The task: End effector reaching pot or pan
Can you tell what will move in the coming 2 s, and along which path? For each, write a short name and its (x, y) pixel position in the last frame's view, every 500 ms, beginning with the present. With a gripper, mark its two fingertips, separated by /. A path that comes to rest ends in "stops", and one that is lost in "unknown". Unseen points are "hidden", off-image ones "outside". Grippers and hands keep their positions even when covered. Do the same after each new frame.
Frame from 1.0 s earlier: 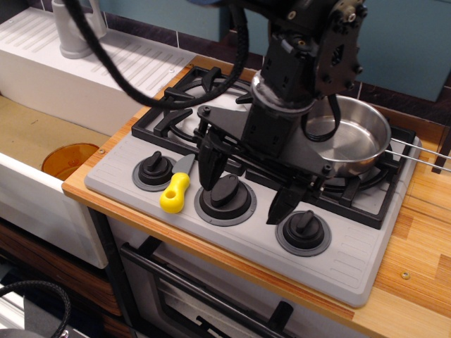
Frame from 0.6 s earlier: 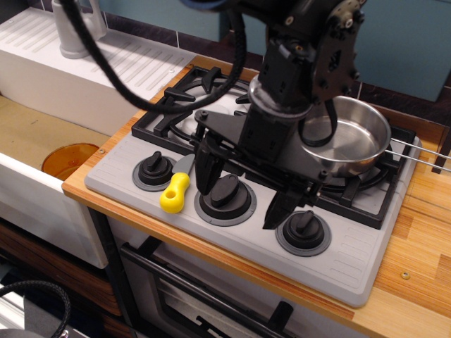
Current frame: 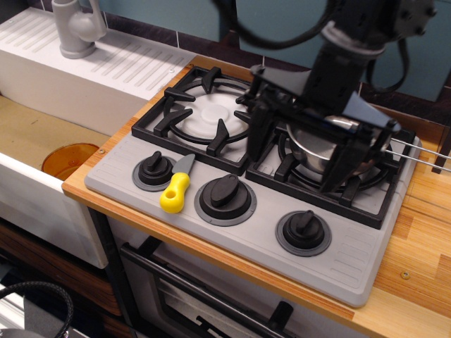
black robot gripper: (253, 160)/(323, 191) (272, 140)/(339, 170) (276, 118)/(335, 146) (274, 102)/(331, 127) (266, 129)/(317, 153)

